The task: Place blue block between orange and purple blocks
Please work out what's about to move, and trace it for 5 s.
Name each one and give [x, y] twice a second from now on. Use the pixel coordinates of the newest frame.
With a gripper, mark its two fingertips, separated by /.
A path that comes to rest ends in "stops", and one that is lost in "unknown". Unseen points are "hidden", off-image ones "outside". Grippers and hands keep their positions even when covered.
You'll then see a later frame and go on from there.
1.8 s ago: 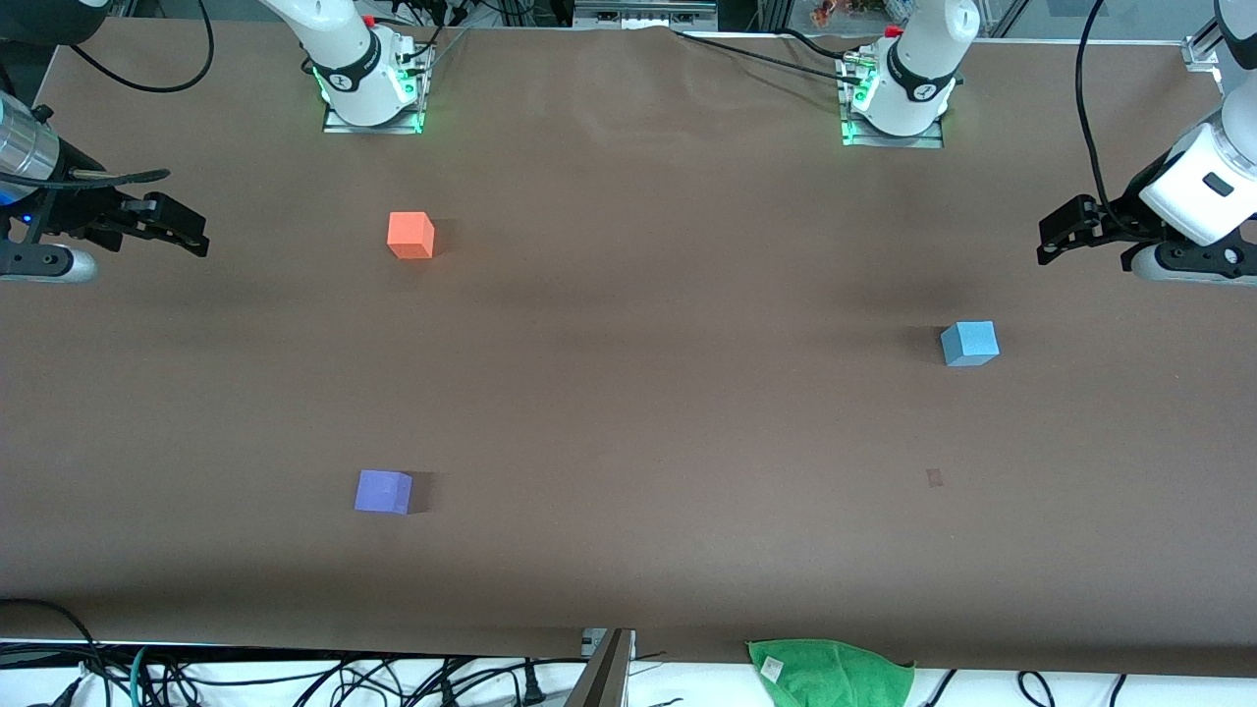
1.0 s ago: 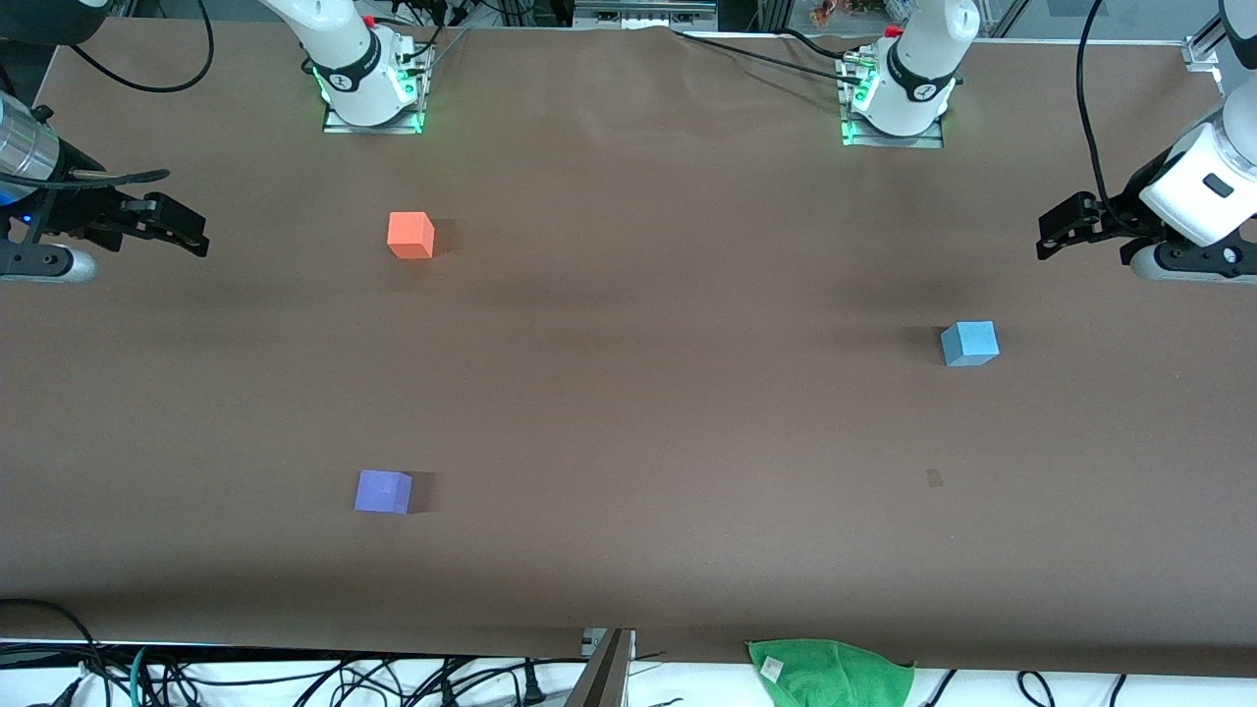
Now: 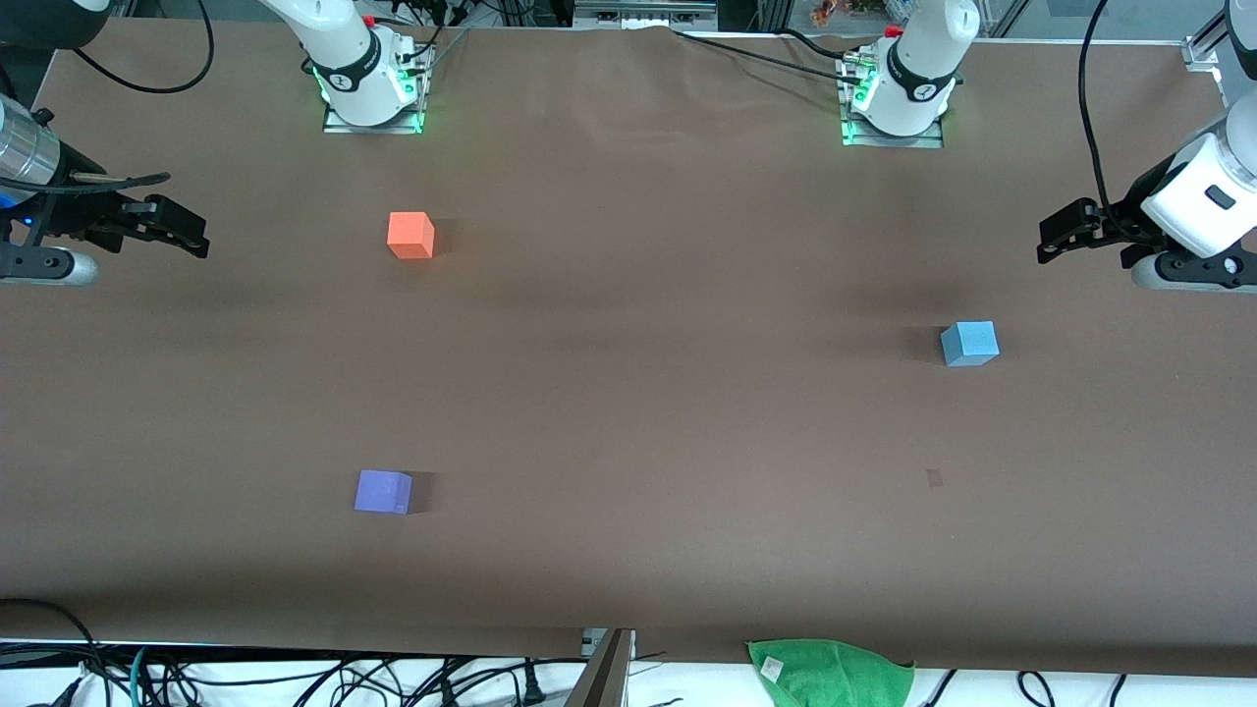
light blue block: [970, 344] [970, 344] [970, 344] [970, 344] [970, 344] [970, 344] [967, 344] [972, 339] [941, 333] hidden hidden
robot's left gripper: [1042, 255]/[1119, 259] [1042, 255]/[1119, 259] [1040, 256]/[1116, 259] [1001, 316]/[1065, 316] [964, 336]/[1018, 335] [945, 346]/[996, 349] [941, 343]/[982, 346] [954, 343]/[985, 345] [934, 329]/[969, 335] [777, 309]/[812, 316] [671, 326]/[703, 330]

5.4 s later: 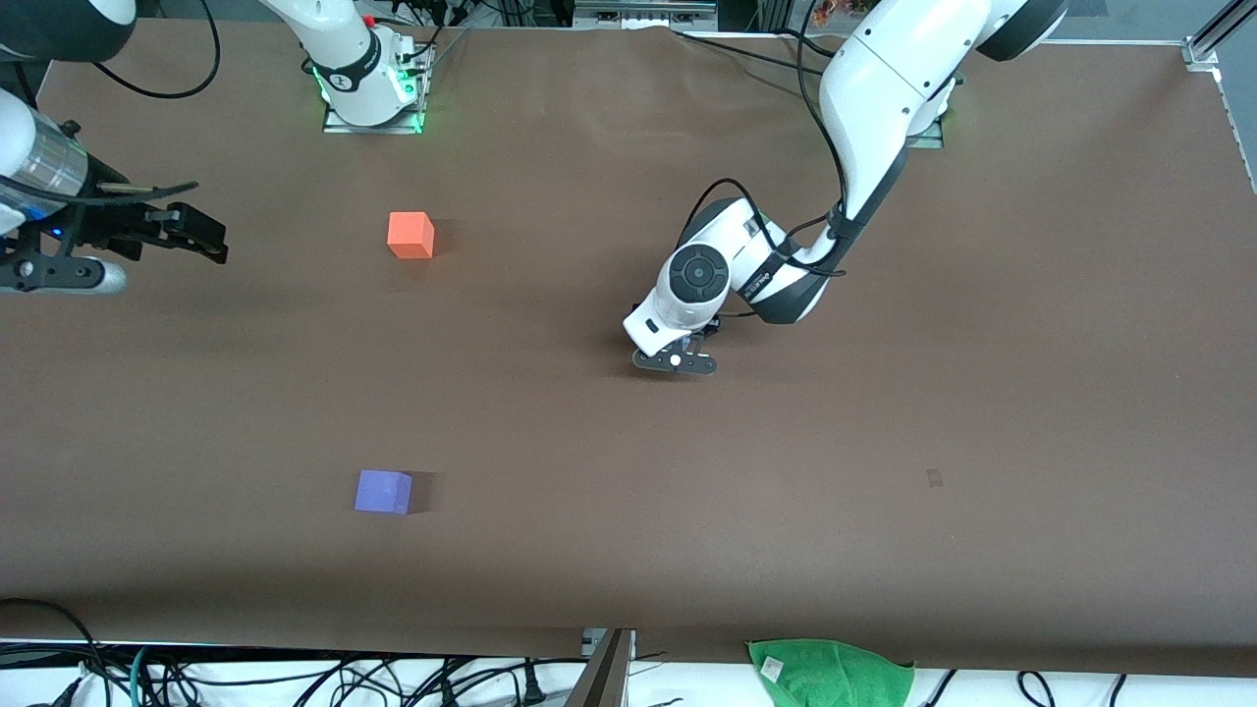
light blue block: hidden hidden hidden [670, 326] [670, 326] [670, 326] [670, 326] [670, 326] [670, 326] [667, 334] [661, 350]
robot's left gripper: [653, 326]/[684, 329] [643, 327]/[693, 332] [692, 302]/[751, 306] [855, 302]/[928, 306] [1007, 307]/[1087, 315] [1032, 277]/[1113, 287] [1049, 272]/[1131, 278] [1050, 260]/[1131, 264] stops
robot's right gripper: [143, 253]/[221, 256] [186, 272]/[263, 271] [268, 309]/[340, 304] [409, 321]/[474, 324] [544, 323]/[602, 331] [600, 319]/[654, 328] [631, 311]/[683, 320] [642, 314]/[693, 322] [642, 315]/[692, 322] [654, 322]/[685, 326] [651, 340]/[683, 344]

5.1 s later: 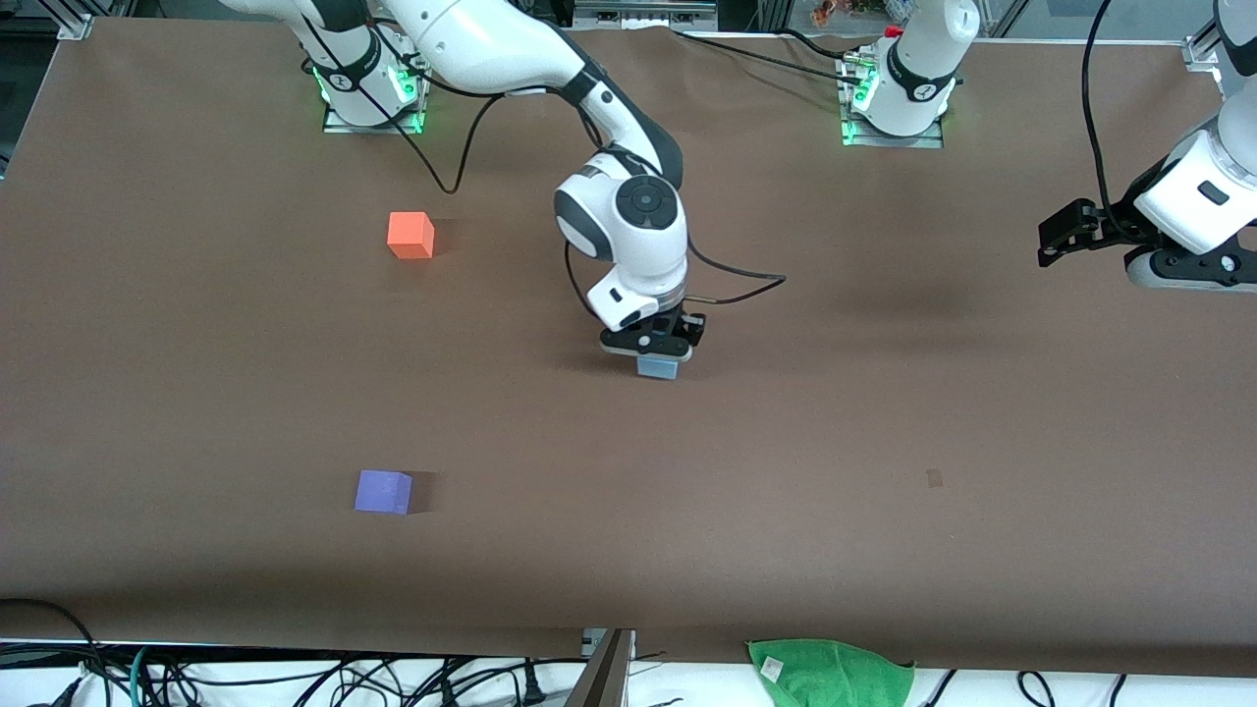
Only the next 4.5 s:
light blue block: [660, 353] [540, 366] [440, 370] [403, 354] [395, 347] stops
robot's right gripper: [642, 345]/[675, 350] [533, 370]/[568, 373] [408, 364]/[443, 365] [378, 351]/[411, 350] [377, 344]/[408, 344] [375, 342]/[411, 342] [348, 347]/[402, 343] [273, 337]/[335, 326] [208, 307]/[280, 295] [158, 263]/[237, 248]

